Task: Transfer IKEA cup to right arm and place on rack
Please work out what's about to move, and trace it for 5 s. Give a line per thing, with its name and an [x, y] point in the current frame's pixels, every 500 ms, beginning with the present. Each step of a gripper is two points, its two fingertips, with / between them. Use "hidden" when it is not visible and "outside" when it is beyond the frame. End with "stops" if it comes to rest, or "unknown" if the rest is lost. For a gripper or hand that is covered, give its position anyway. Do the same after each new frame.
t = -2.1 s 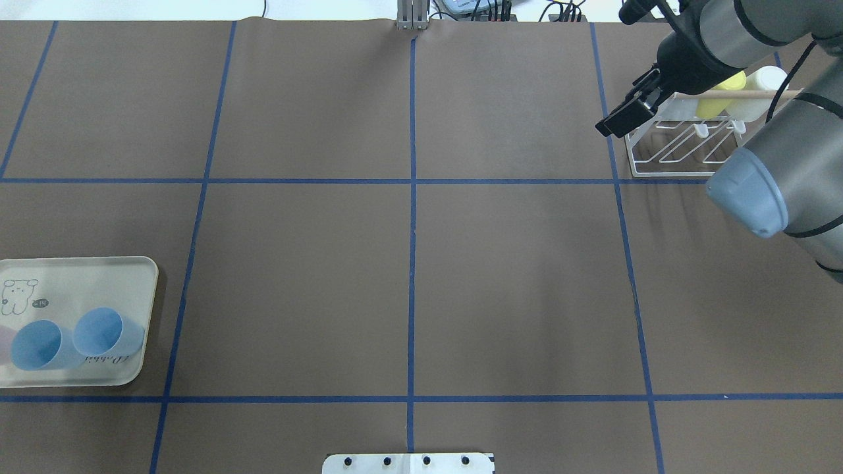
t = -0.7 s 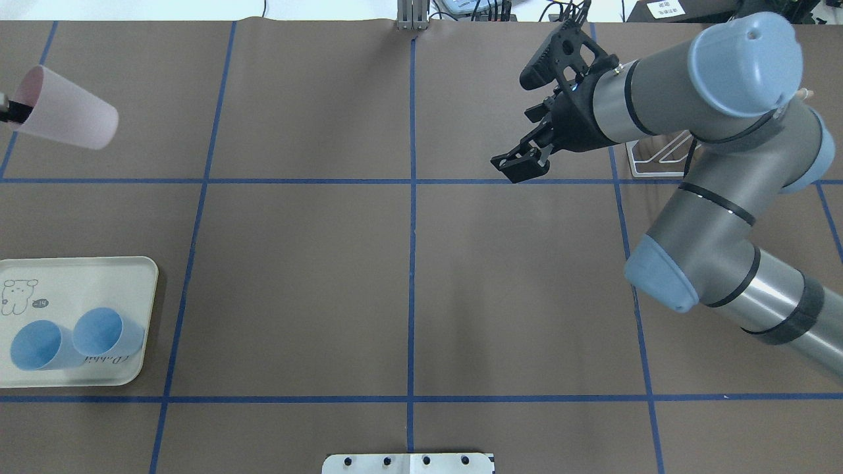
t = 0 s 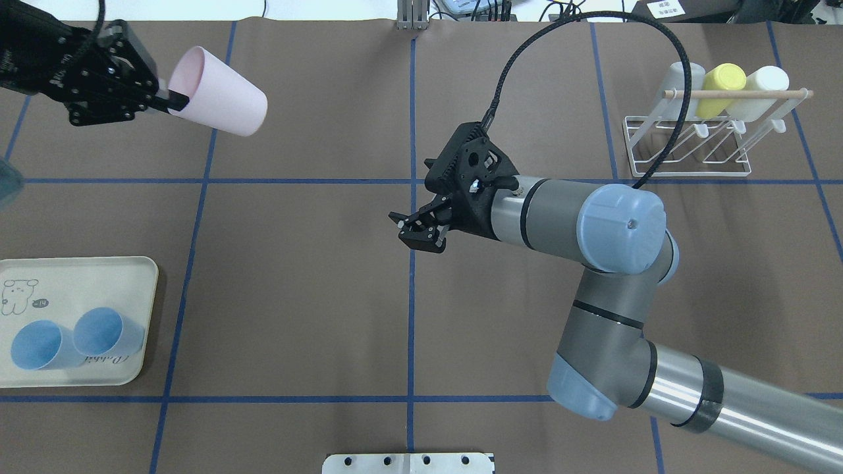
pink cup: [219, 93] [287, 129] [325, 151] [339, 161] [344, 164] [348, 163] [350, 158] [351, 159] [358, 153] [431, 104] [555, 51]
robot's left gripper: [180, 106]/[181, 105] [257, 144]/[258, 143] [298, 163]/[299, 162] [310, 174]/[311, 173] [314, 179]/[315, 178] [318, 177]/[319, 176] [322, 174]/[323, 174] [322, 175]/[324, 173] [266, 151]/[301, 119] [157, 134]/[197, 107] [32, 132]/[75, 126]
robot's right gripper: [396, 215]/[427, 167] [367, 223]/[401, 173] [362, 221]/[397, 169] [347, 215]/[383, 162] [342, 210]/[378, 155] [338, 200]/[376, 144] [335, 190]/[372, 137] [336, 190]/[366, 147] [343, 185]/[373, 143] [413, 142]/[446, 101] [555, 90]/[586, 44]

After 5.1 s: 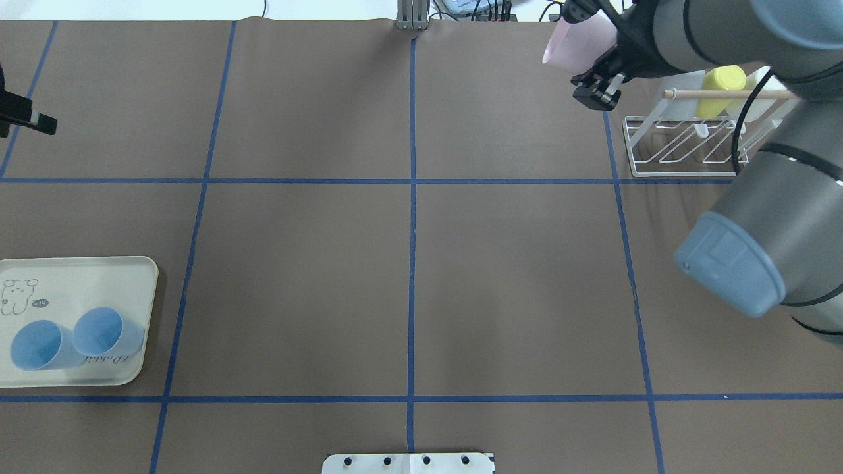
pink cup: [580, 42] [710, 35] [794, 29] hidden hidden hidden hidden hidden hidden [726, 144] [726, 145]
robot's left gripper: [14, 132]/[57, 129] outside outside stops
robot's right gripper: [580, 83]/[609, 36] [725, 66]/[738, 12] [816, 69]/[809, 20] [816, 85]/[800, 43] [806, 100]/[786, 62] [798, 109]/[776, 73] [796, 114]/[774, 80] [792, 118]/[770, 84] [789, 120]/[766, 86] [788, 124]/[759, 84] [772, 114]/[745, 71]

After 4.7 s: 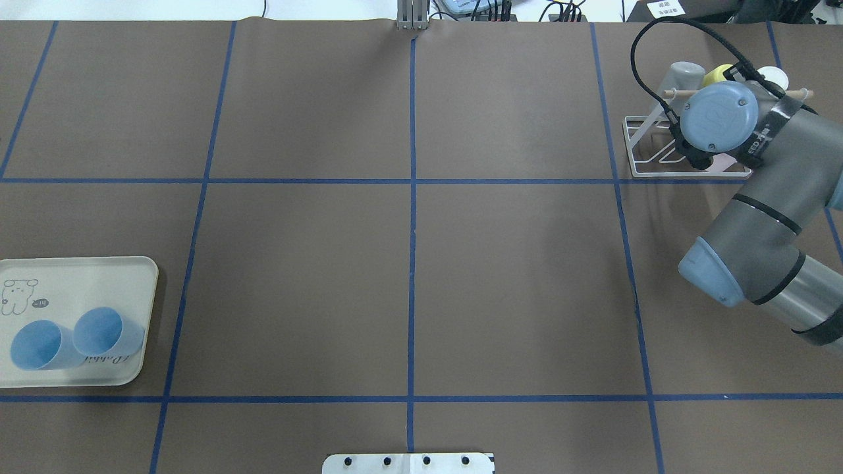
light blue cup: [108, 333] [108, 333] [108, 333] [108, 333] [108, 333] [108, 333] [108, 333] [109, 333] [105, 319] [111, 275] [188, 212]
robot's left gripper: outside outside outside/[5, 173] [35, 235]/[82, 244] [66, 290]/[110, 305] [72, 303]/[111, 319] [65, 310]/[99, 326] [84, 319]/[88, 320] [82, 315]/[83, 315] [65, 270]/[66, 270] [124, 224]/[125, 224]
robot's right gripper: [787, 124]/[758, 83] [759, 111]/[734, 65] [717, 126]/[712, 69] [654, 143]/[679, 86] [623, 152]/[658, 105] [622, 152]/[657, 105] [622, 152]/[657, 105] [622, 152]/[657, 105] [621, 153]/[656, 106] [599, 160]/[631, 114] [546, 168]/[575, 128]

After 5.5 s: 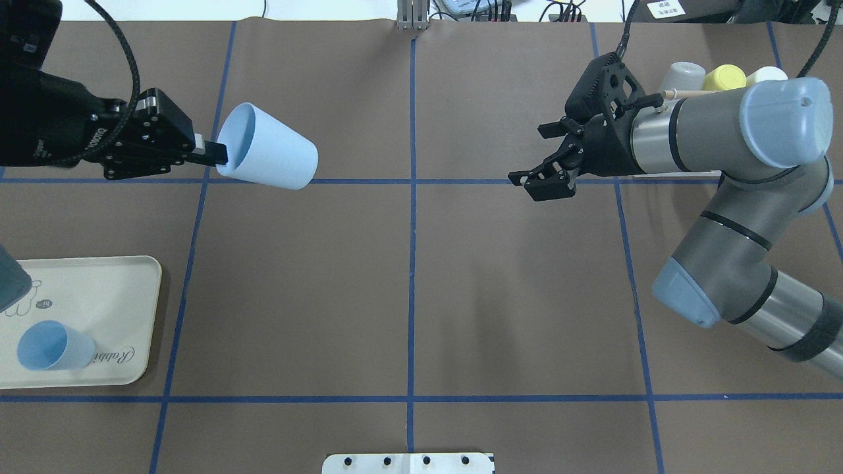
light blue cup: [266, 149] [323, 136] [362, 153] [381, 175] [387, 181] [390, 183] [395, 188] [398, 190] [412, 182] [448, 160] [484, 138]
robot's left gripper: [222, 158]/[223, 157] [279, 146]/[280, 145] [321, 164]/[322, 163] [341, 186]/[342, 185] [348, 188]/[349, 188] [350, 190]/[351, 189] [357, 196]/[358, 195] [360, 198]/[361, 197] [359, 199]/[367, 193] [322, 195]/[364, 159] [244, 179]/[286, 154]
robot's right gripper: [511, 178]/[537, 135] [462, 201]/[489, 152] [428, 237]/[454, 181] [419, 242]/[440, 180] [407, 239]/[428, 174] [406, 239]/[427, 173] [403, 237]/[424, 171] [401, 231]/[418, 175] [404, 224]/[418, 178] [417, 218]/[431, 174] [478, 181]/[495, 140]

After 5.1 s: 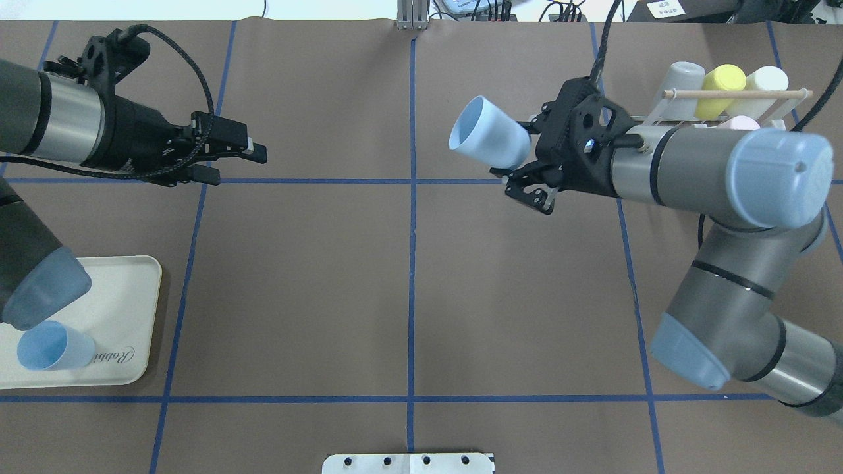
light blue cup: [490, 134] [621, 93] [771, 82] [836, 81] [842, 83] [833, 98] [816, 114] [802, 124] [790, 125] [781, 128] [773, 133]
robot's left gripper: [227, 177]/[270, 155] [123, 169]/[169, 167] [10, 158]/[53, 166] outside/[27, 169] outside/[27, 171] stops
robot's right gripper: [495, 170]/[513, 129] [630, 123]/[650, 81] [791, 109]/[803, 64] outside outside outside outside outside/[833, 93] outside/[819, 88] [842, 115]/[811, 90] [834, 112]/[803, 87]

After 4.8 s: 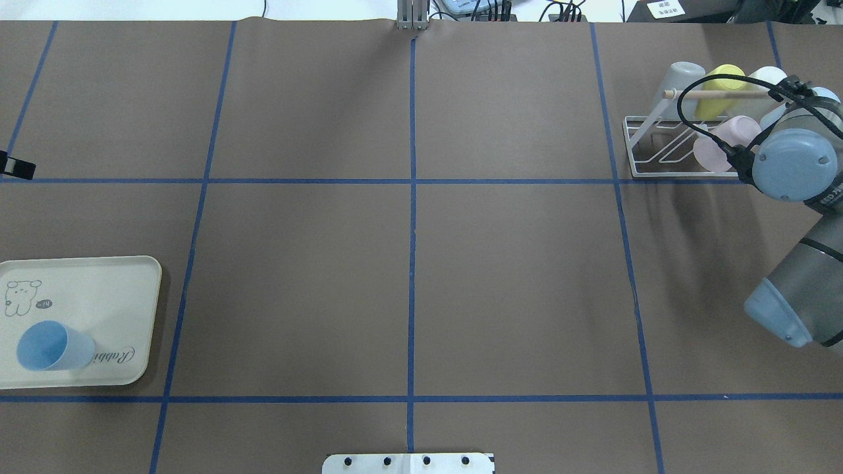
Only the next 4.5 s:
light blue cup: [777, 130] [767, 137] stops
robot's left gripper: outside/[31, 173] outside/[32, 172] outside/[33, 171] outside/[34, 170] outside/[30, 172] outside/[31, 206] outside/[29, 278] outside/[16, 319] outside/[38, 336] [6, 330]/[46, 343]
robot's right gripper: [838, 114]/[807, 89] [827, 107]/[796, 83] [825, 107]/[792, 80] [819, 106]/[783, 75] [785, 105]/[758, 63] [735, 142]/[733, 84] [672, 151]/[704, 99] [641, 172]/[675, 128] stops

